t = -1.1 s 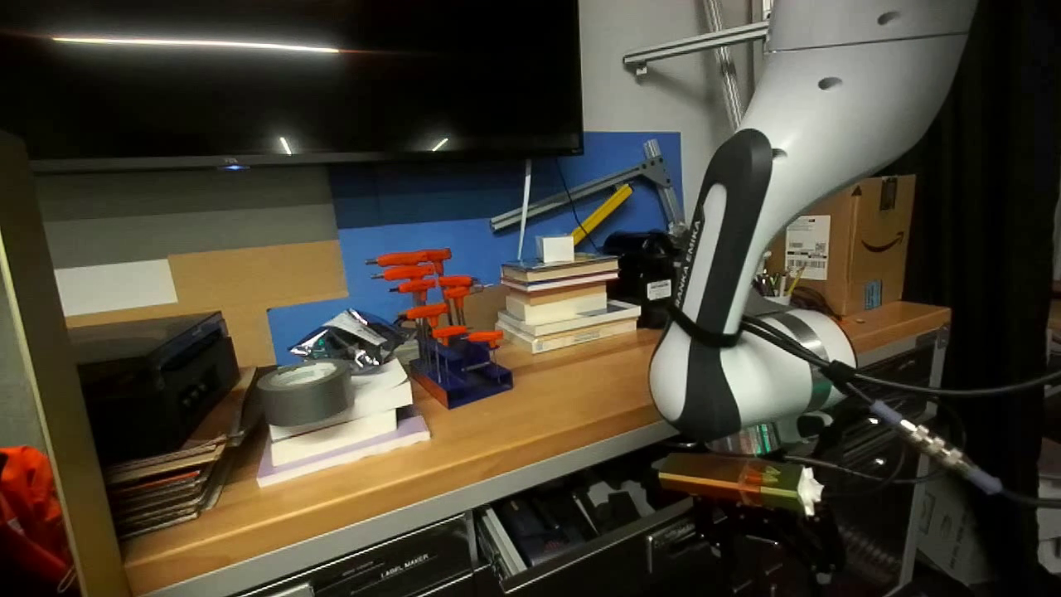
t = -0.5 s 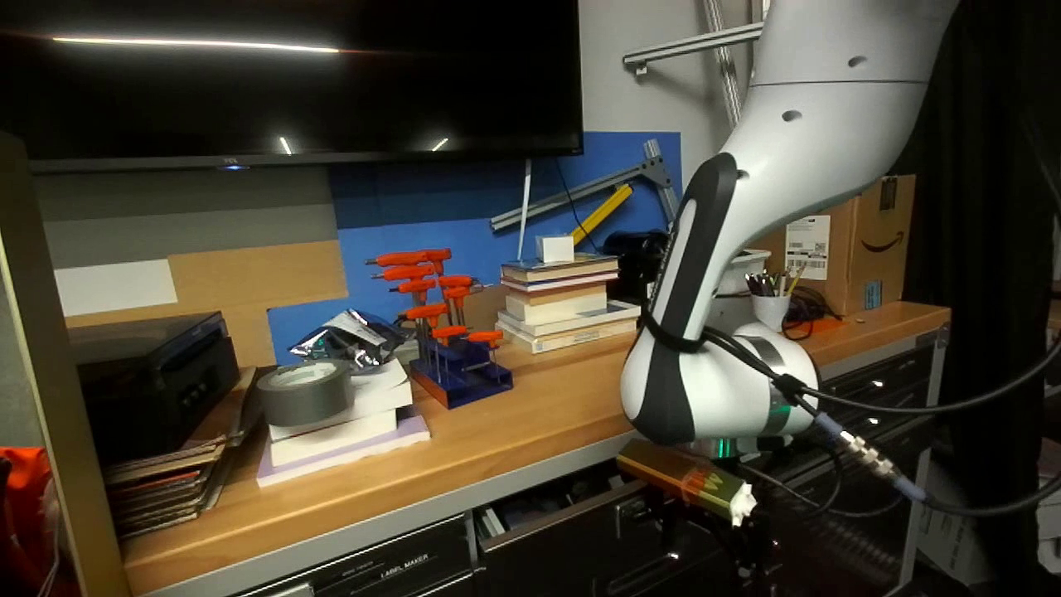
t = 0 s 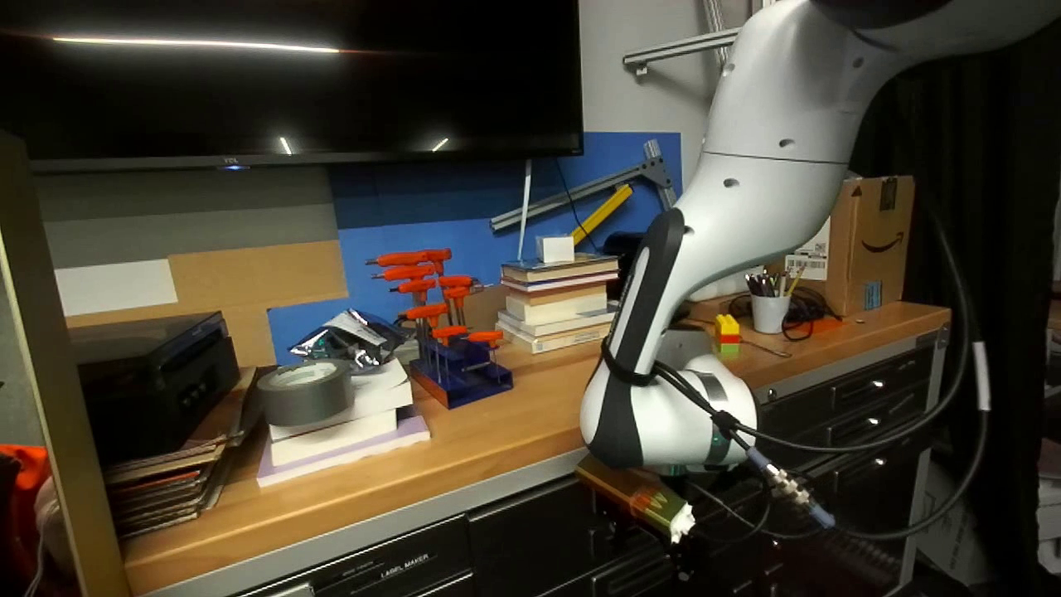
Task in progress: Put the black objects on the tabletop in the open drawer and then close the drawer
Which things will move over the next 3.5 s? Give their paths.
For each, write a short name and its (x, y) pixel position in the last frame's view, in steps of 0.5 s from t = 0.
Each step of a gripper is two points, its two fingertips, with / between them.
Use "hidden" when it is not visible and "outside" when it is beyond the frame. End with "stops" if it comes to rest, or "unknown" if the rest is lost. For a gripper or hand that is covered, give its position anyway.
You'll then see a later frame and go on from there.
gripper: (675, 588)/(622, 551) (679, 589)/(623, 556) (783, 559)/(713, 550) (857, 490)/(782, 501) (896, 413)/(827, 436) (970, 331)/(902, 354) outside/(1001, 288) outside/(1035, 285)

